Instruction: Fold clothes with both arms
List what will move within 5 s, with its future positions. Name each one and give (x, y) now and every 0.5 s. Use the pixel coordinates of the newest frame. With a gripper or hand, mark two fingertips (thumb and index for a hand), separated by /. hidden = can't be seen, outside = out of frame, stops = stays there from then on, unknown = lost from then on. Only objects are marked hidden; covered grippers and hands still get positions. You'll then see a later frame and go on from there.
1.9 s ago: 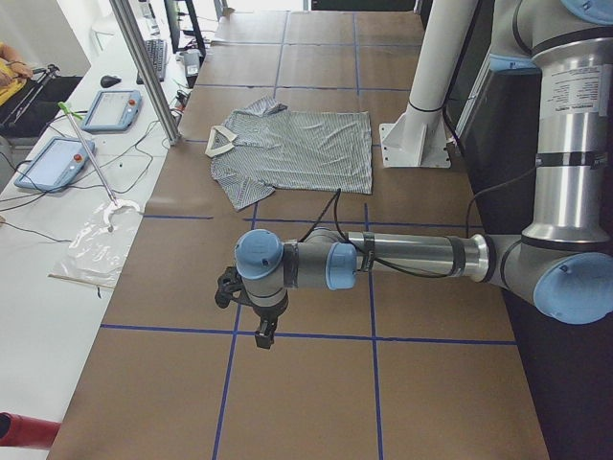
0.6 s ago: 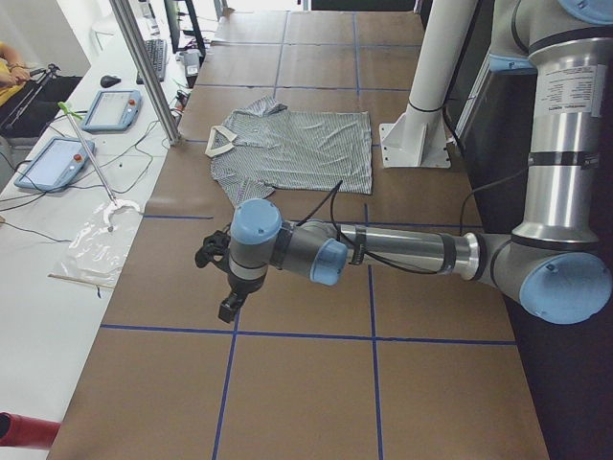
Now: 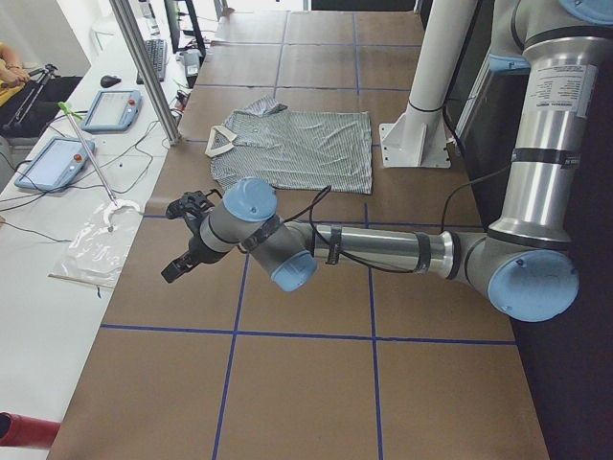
human hand on the left: (20, 78)/(24, 81) (20, 79)/(24, 83) (19, 81)/(23, 85) (19, 81)/(23, 85) (20, 81)/(24, 85) (20, 81)/(24, 85) (19, 81)/(23, 85) (21, 79)/(25, 83) (25, 75)/(30, 78) (29, 68)/(34, 71) (29, 46)/(36, 47)
human hand on the right: (23, 70)/(30, 75) (23, 71)/(30, 76) (23, 72)/(30, 76) (23, 73)/(30, 77) (24, 73)/(31, 76) (25, 73)/(31, 76) (24, 73)/(31, 77) (26, 73)/(33, 77) (30, 72)/(37, 76) (33, 67)/(40, 70) (28, 38)/(36, 34)
robot's right gripper: (280, 3)/outside (257, 29)/(259, 21) (250, 62)/(254, 55) (254, 87)/(258, 82) (259, 95)/(262, 89) (261, 98)/(264, 92) (262, 99)/(265, 93) (263, 99)/(266, 94) (264, 99)/(266, 94) (263, 97)/(264, 96) (262, 93)/(262, 93)

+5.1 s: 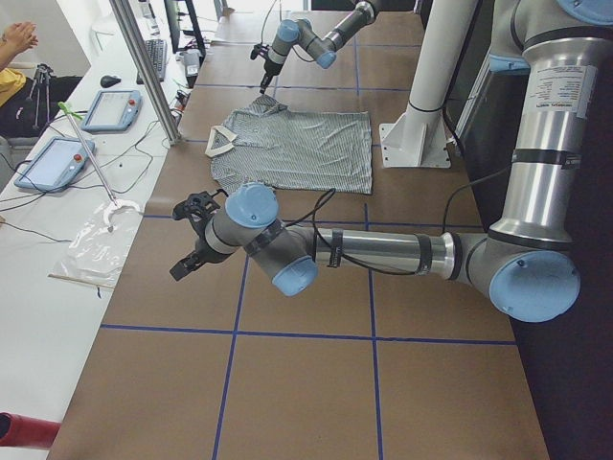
human hand on the left: (29, 41)/(36, 41) (26, 72)/(32, 78) (24, 91)/(30, 102) (23, 90)/(31, 99) (22, 88)/(33, 96) (25, 87)/(33, 94) (28, 86)/(33, 92) (30, 86)/(35, 91) (32, 81)/(39, 86) (35, 74)/(42, 78) (33, 74)/(40, 79)
human hand on the right: (27, 31)/(35, 25) (34, 55)/(42, 56) (39, 72)/(46, 76) stops
robot's left gripper: (179, 275)/(209, 256) (179, 275)/(209, 256) (179, 275)/(209, 256) (179, 275)/(209, 256) (177, 257)/(204, 236) (194, 213)/(216, 193) (216, 210)/(229, 189) (220, 214)/(225, 200) (226, 213)/(230, 201) (233, 211)/(236, 200) (234, 212)/(237, 202)
robot's right gripper: (262, 94)/(262, 94) (255, 110)/(255, 110) (250, 121)/(250, 121) (248, 126)/(252, 121) (236, 107)/(242, 95) (234, 65)/(237, 55) (253, 48)/(253, 39) (258, 46)/(258, 37) stops

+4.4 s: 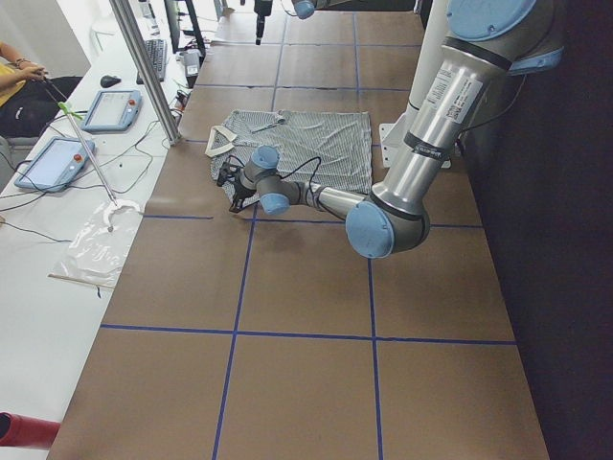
human hand on the left: (35, 74)/(42, 78) (34, 74)/(40, 78) (32, 75)/(39, 79) (33, 75)/(40, 79) (35, 75)/(41, 79) (37, 75)/(43, 79) (38, 76)/(44, 80) (39, 76)/(45, 81) (38, 76)/(44, 80) (32, 72)/(37, 76) (25, 68)/(30, 72)
robot's left gripper: (232, 211)/(235, 200) (234, 212)/(237, 202) (234, 207)/(234, 207) (233, 198)/(233, 198) (251, 167)/(251, 167) (251, 157)/(251, 157) (250, 153)/(251, 148) (262, 152)/(268, 136) (288, 157)/(294, 139) (330, 174)/(332, 155) (354, 184)/(353, 171)
robot's right gripper: (258, 46)/(258, 37) (258, 46)/(258, 38) (258, 46)/(259, 38) (258, 46)/(258, 38) (258, 46)/(259, 38) (259, 47)/(259, 38) (259, 48)/(259, 40) (273, 68)/(274, 60) (314, 95)/(317, 88) (348, 105)/(351, 96) (353, 104)/(355, 95)

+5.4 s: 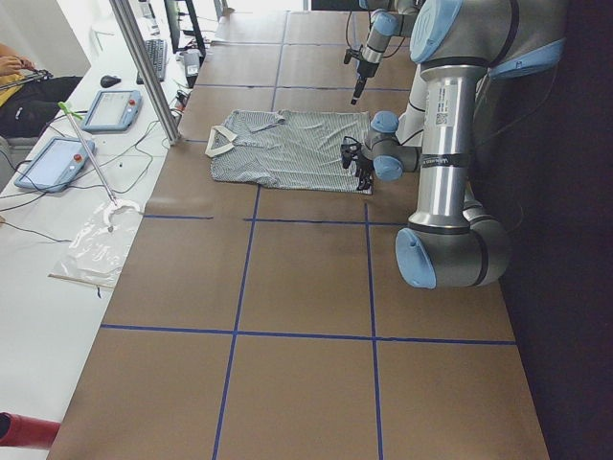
human hand on the left: (19, 65)/(25, 68) (22, 67)/(27, 71) (19, 70)/(24, 74) (16, 73)/(21, 77) (34, 85)/(40, 89) (38, 89)/(44, 93) (39, 91)/(44, 96) (39, 91)/(44, 95) (37, 88)/(42, 94) (33, 82)/(37, 88) (33, 77)/(39, 83)
human hand on the right: (28, 63)/(35, 67) (29, 65)/(36, 69) (27, 65)/(34, 69) (25, 65)/(32, 70) (40, 73)/(47, 77) (46, 67)/(55, 70) (50, 60)/(62, 60) (43, 57)/(56, 52) (38, 59)/(51, 53) (42, 72)/(50, 76) (40, 70)/(48, 75)
robot's left gripper: (359, 190)/(357, 177) (363, 192)/(361, 181) (365, 194)/(364, 183) (365, 193)/(364, 184) (365, 188)/(365, 188) (365, 192)/(364, 187) (366, 194)/(365, 187) (366, 195)/(365, 187) (367, 195)/(366, 188) (366, 191)/(366, 190) (366, 186)/(366, 185)

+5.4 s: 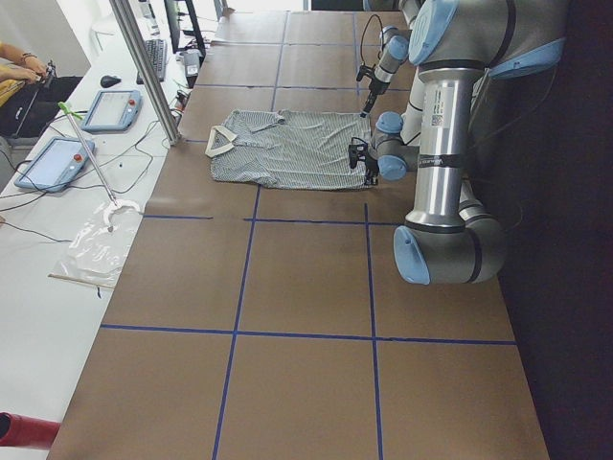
striped polo shirt: (292, 150) (292, 150) (292, 150) (292, 150) (294, 149) (300, 145) (306, 141) (299, 144) (290, 147) (285, 149) (283, 149)
human hand on the left: (34, 74)/(40, 79) (29, 77)/(35, 82) (23, 79)/(29, 85) (13, 78)/(19, 81) (10, 74)/(16, 76) (18, 67)/(24, 70) (26, 60)/(33, 65) (23, 65)/(29, 69) (19, 70)/(24, 75) (19, 74)/(24, 78) (25, 73)/(30, 78)
human hand on the right: (39, 68)/(46, 74) (34, 72)/(41, 77) (29, 74)/(37, 80) (32, 70)/(40, 75) (34, 65)/(42, 70) (33, 60)/(41, 66) (33, 55)/(39, 63) (32, 61)/(39, 67) (32, 67)/(39, 72) stops
robot's left gripper: (366, 184)/(366, 184) (366, 184)/(366, 183) (366, 184)/(366, 183) (366, 184)/(366, 183) (366, 184)/(366, 183) (368, 174)/(368, 174) (382, 133)/(382, 133) (371, 124)/(371, 123) (323, 127)/(323, 127) (287, 135)/(287, 135) (257, 153)/(257, 153)
robot's right gripper: (363, 117)/(365, 110) (361, 118)/(363, 111) (360, 118)/(362, 112) (361, 118)/(363, 113) (362, 116)/(362, 116) (358, 108)/(358, 108) (365, 76)/(365, 75) (362, 60)/(362, 60) (333, 58)/(333, 58) (299, 70)/(299, 70) (270, 88)/(270, 88)

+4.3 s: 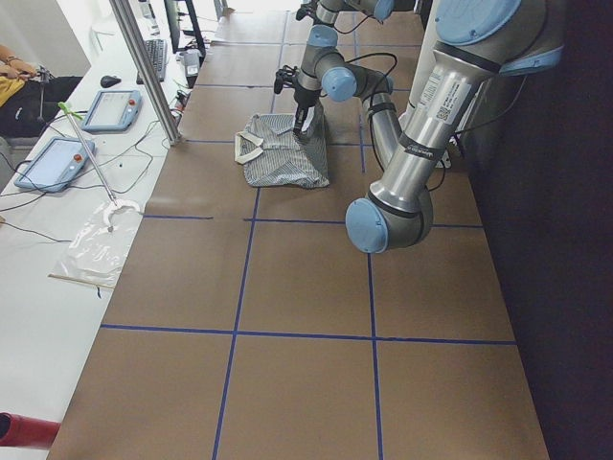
striped polo shirt: (285, 149) (283, 149) (282, 149) (282, 149) (282, 149) (282, 149) (282, 149) (282, 149) (282, 149) (280, 150) (272, 162)
human hand on the left: (16, 74)/(21, 78) (22, 73)/(28, 78) (27, 73)/(32, 78) (12, 77)/(16, 83) (20, 72)/(25, 77) (28, 66)/(35, 71) (32, 66)/(38, 70) (33, 67)/(39, 72) (34, 69)/(40, 74) (27, 66)/(33, 70) (36, 67)/(42, 73)
human hand on the right: (32, 71)/(39, 75) (34, 70)/(41, 75) (35, 70)/(42, 75) (31, 68)/(38, 72) (34, 67)/(41, 71) (38, 66)/(45, 69) (40, 66)/(46, 70) (40, 67)/(47, 71) (40, 68)/(47, 72) (48, 68)/(55, 73) (48, 70)/(55, 75)
robot's left gripper: (302, 131)/(302, 130) (268, 145)/(268, 144) (248, 166)/(248, 166) (247, 181)/(247, 181) (250, 184)/(253, 177) (259, 183)/(267, 166) (297, 186)/(301, 168) (314, 185)/(314, 176) (316, 186)/(317, 178) (313, 185)/(313, 184) (277, 200)/(277, 200)
robot's right gripper: (314, 62)/(314, 62) (281, 80)/(282, 80) (263, 99)/(263, 99) (263, 104)/(263, 104) (264, 107)/(265, 105) (263, 103)/(267, 93) (266, 99)/(270, 88) stops

